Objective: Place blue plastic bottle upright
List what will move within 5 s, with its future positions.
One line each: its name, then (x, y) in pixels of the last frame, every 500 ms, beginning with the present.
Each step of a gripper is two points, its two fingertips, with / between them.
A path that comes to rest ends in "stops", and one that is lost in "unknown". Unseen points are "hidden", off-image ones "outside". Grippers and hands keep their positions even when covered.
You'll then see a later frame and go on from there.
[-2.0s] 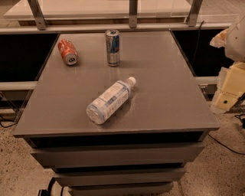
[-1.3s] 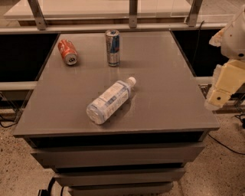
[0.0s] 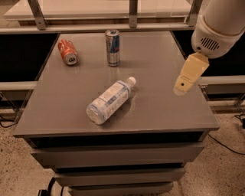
robot gripper with yellow fingers: (178, 93)/(197, 39) (162, 95)/(187, 45) (140, 95)/(177, 55) (124, 93)/(172, 64) (113, 88)/(171, 72) (102, 84)/(164, 77) (95, 83)/(157, 83) (92, 82)/(150, 96) (92, 87)/(142, 105) (95, 92)/(136, 108) (100, 93)/(134, 105)

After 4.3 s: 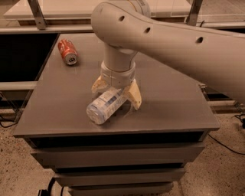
clear plastic bottle with blue and white label: (111, 101) (113, 99) (115, 98) (121, 95) (134, 87) (147, 80) (152, 77) (152, 77) (153, 83) (155, 87) (160, 83)
robot gripper with yellow fingers: (93, 91)/(137, 109) (98, 93)/(135, 106) (103, 94)/(133, 104) (110, 93)/(135, 98) (121, 88)/(147, 86) (132, 84)/(158, 74) (136, 82)/(161, 69) (136, 83)/(159, 68) (136, 88)/(154, 73) (139, 92)/(151, 75) (144, 88)/(154, 70)

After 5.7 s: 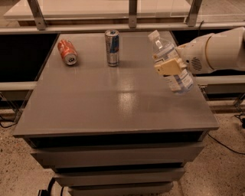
clear plastic bottle with blue and white label: (172, 65) (173, 55) (169, 48) (162, 47) (155, 48) (150, 51) (146, 54) (142, 59) (139, 64) (136, 69) (136, 74)
robot gripper with yellow fingers: (156, 70)/(163, 54) (159, 60)/(165, 45) (155, 54)/(164, 39) (149, 54)/(158, 39) (142, 55)/(152, 40) (137, 58)/(148, 43) (133, 62)/(144, 46) (129, 67)/(140, 51) (126, 70)/(137, 55) (124, 74)/(135, 60) (124, 83)/(137, 62)

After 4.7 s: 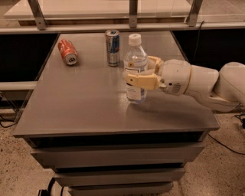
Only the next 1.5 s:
clear plastic bottle with blue and white label: (136, 71) (137, 76) (138, 80) (139, 83)
robot gripper with yellow fingers: (124, 76)/(134, 61) (125, 87)/(138, 62) (125, 98)/(143, 62) (126, 105)/(145, 62)

